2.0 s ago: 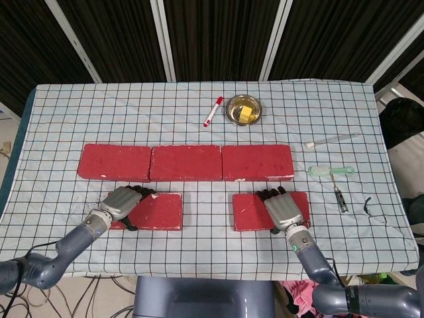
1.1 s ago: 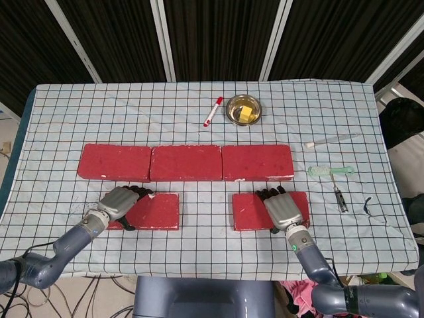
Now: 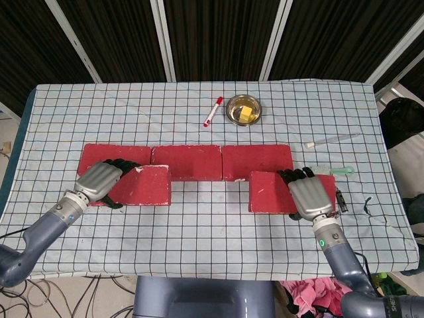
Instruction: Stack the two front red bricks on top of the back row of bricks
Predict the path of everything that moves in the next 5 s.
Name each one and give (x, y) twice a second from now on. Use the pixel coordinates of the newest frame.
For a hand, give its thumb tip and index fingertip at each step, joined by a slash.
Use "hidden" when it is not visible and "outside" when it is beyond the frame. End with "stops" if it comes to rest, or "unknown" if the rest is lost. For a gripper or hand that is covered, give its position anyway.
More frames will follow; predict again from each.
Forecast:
red brick with white chips: (130, 185) (125, 157) (134, 149) (138, 154) (141, 155) (148, 156) (151, 157) stops
red brick: (292, 193) (272, 166) (245, 154) (234, 156) (231, 155) (232, 154) (231, 154) (231, 154) stops
left robot hand: (121, 206)/(140, 166) (120, 176)/(136, 137) (128, 167)/(143, 130) (131, 171)/(147, 135) (134, 172)/(150, 137) (141, 173)/(157, 138) (144, 173)/(160, 138) (145, 174)/(161, 139) (146, 174)/(162, 139) stops
right robot hand: (290, 216)/(278, 172) (271, 187)/(256, 144) (246, 172)/(231, 134) (235, 173)/(220, 136) (232, 171)/(217, 135) (232, 171)/(218, 135) (231, 171)/(217, 135) (231, 171)/(217, 135) (231, 172)/(217, 135) stops

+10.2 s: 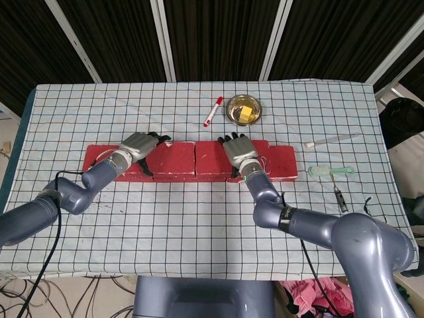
left robot hand: (152, 175)/(170, 138) (152, 175)/(170, 138) (152, 174)/(170, 137) (152, 174)/(170, 136) (152, 174)/(170, 136) (152, 174)/(171, 136) (150, 172)/(169, 135) (138, 172)/(157, 132) (101, 181)/(120, 140) (92, 192)/(108, 152) (98, 195)/(113, 156)
right robot hand: (233, 177)/(219, 138) (233, 177)/(220, 138) (233, 177)/(219, 137) (233, 176)/(219, 136) (233, 176)/(219, 136) (232, 176)/(218, 135) (232, 175)/(218, 134) (240, 171)/(227, 127) (273, 160)/(268, 111) (303, 164)/(302, 114) (313, 166)/(313, 116)

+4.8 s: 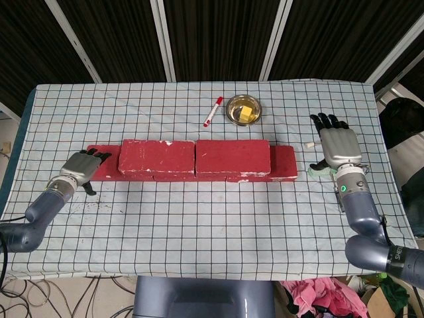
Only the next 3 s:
left robot hand: (95, 193)/(111, 154) (101, 197)/(117, 158) (104, 200)/(120, 160) (103, 200)/(118, 160) (88, 206)/(101, 163) (57, 232)/(59, 184) (46, 249)/(44, 201)
right robot hand: (311, 166)/(311, 115) (315, 167)/(317, 117) (319, 168)/(320, 118) (321, 168)/(324, 118) (331, 178)/(336, 127) (361, 223)/(372, 172) (363, 250)/(373, 201)

